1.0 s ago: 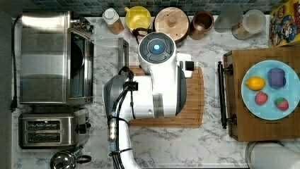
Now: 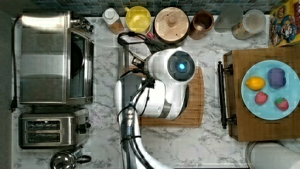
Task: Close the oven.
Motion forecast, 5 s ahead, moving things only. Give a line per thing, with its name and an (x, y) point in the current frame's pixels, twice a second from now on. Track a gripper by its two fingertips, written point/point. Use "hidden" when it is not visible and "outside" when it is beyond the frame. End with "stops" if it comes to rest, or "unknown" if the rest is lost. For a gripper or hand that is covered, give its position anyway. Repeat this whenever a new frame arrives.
gripper: (148, 67)/(145, 65) (148, 73)/(145, 72) (144, 81)/(141, 81) (145, 83)/(143, 82) (142, 82)/(140, 81) (139, 78)/(137, 78) (131, 79)/(129, 79) (129, 79)/(126, 78) (128, 78)/(125, 78) (126, 77)/(123, 77) (122, 75)/(118, 75)

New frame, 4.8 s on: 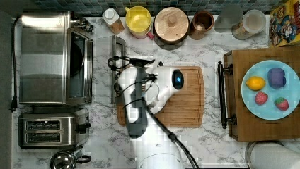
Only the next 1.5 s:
toaster oven glass door: (107, 70) (101, 69) (86, 69) (78, 68)
gripper: (123, 76)/(120, 76) (116, 73)/(113, 73) (92, 73)/(88, 74) (65, 77)/(61, 77)

